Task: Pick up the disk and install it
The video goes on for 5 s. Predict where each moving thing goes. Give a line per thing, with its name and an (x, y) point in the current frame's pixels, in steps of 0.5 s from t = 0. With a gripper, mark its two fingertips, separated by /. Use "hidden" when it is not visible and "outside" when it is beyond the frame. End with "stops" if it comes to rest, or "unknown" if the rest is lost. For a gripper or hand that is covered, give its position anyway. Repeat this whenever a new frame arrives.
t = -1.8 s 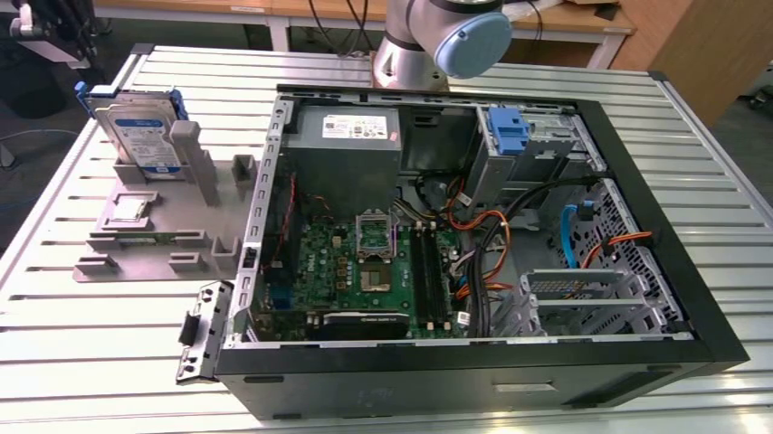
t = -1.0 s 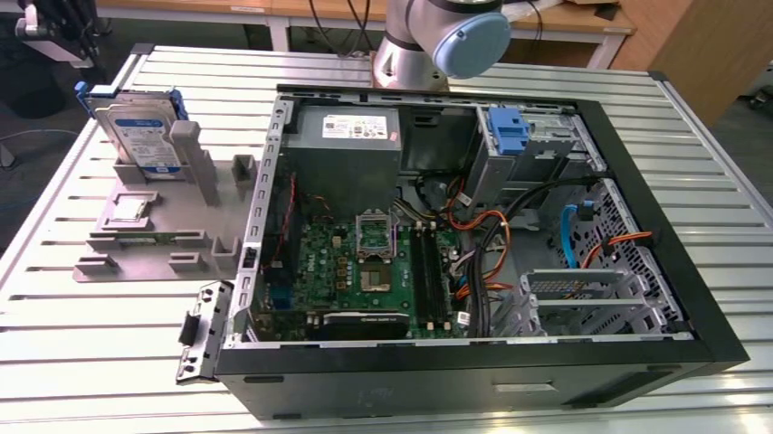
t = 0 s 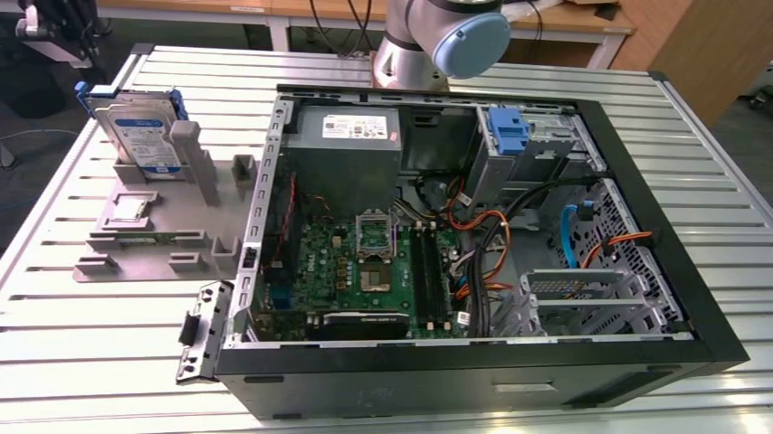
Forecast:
gripper: (100, 83)/(100, 83) (100, 83)/(100, 83) (100, 83)/(100, 83) (98, 87)/(102, 79) (95, 90)/(104, 75) (91, 93)/(106, 67) (91, 96)/(109, 65) (93, 100)/(111, 68) (94, 106)/(112, 75) (95, 112)/(113, 81) (99, 118)/(116, 86)

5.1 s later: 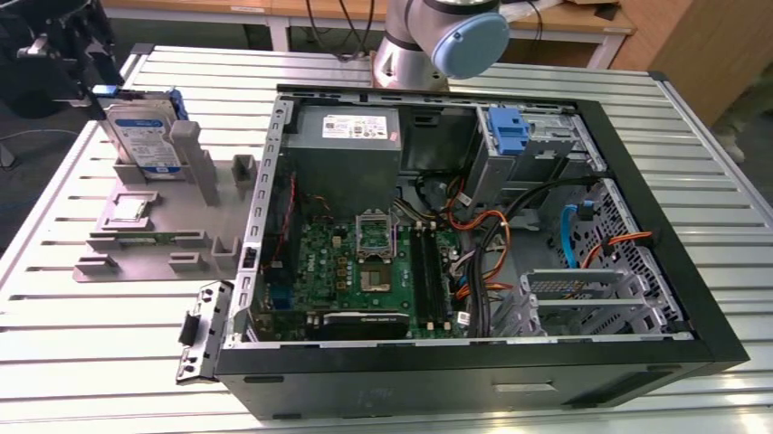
gripper: (100, 119)/(116, 88) (103, 125)/(119, 93) (106, 131)/(122, 99) (110, 136)/(125, 104) stops

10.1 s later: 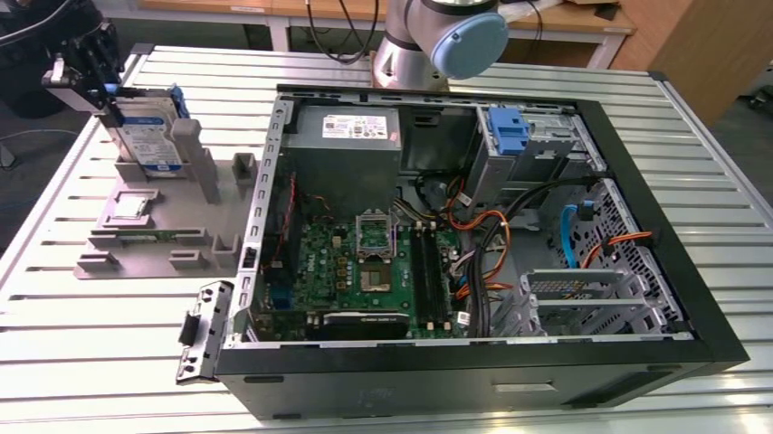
hard disk in blue caddy: (144, 130) (143, 130) (143, 128) (143, 128) (142, 128) (142, 127) (141, 125) (140, 122) (138, 119) (137, 116) (135, 113)
gripper: (116, 126)/(123, 113) (116, 126)/(123, 113) (115, 124)/(122, 111) (115, 124)/(122, 111) (115, 124)/(122, 111) (115, 123)/(122, 110) (114, 122)/(121, 109) (112, 119)/(120, 106) (111, 115)/(118, 102) (109, 111)/(116, 98) (106, 107)/(114, 94)

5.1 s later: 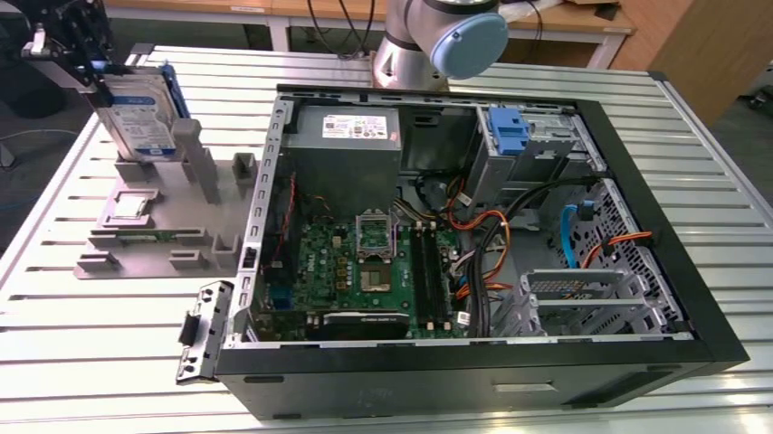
hard disk in blue caddy: (134, 112) (134, 111) (134, 110) (133, 110) (132, 106) (130, 103) (128, 101) (127, 98) (126, 95) stops
gripper: (106, 106)/(113, 93) (105, 105)/(113, 93) (105, 105)/(113, 92) (104, 104)/(112, 91) (102, 100)/(110, 87) (100, 97)/(109, 84) (99, 95)/(107, 82) (98, 93)/(106, 80) (96, 90)/(105, 77) (95, 87)/(103, 74) (92, 83)/(101, 71)

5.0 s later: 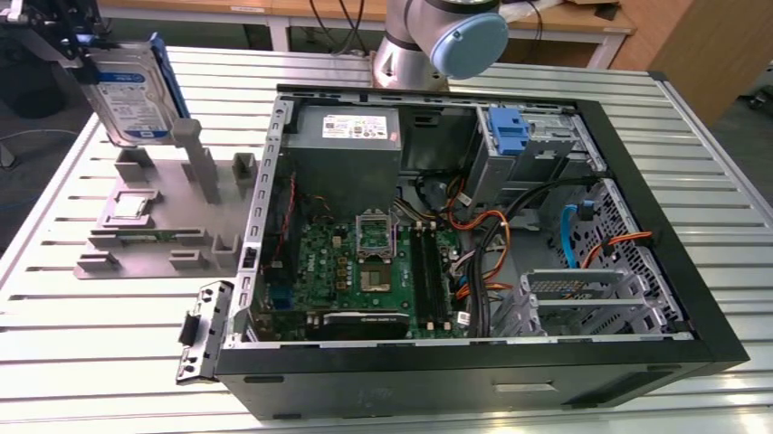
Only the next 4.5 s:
hard disk in blue caddy: (123, 90) (122, 88) (121, 85) (120, 82) (119, 79) (118, 77) (117, 74) (115, 71) stops
gripper: (92, 83)/(101, 71) (91, 81)/(100, 68) (89, 77)/(98, 65) (88, 75)/(97, 62) (86, 72)/(95, 60) (84, 70)/(94, 57) (83, 67)/(92, 54) (81, 63)/(90, 50) (79, 60)/(88, 47) (77, 56)/(86, 43)

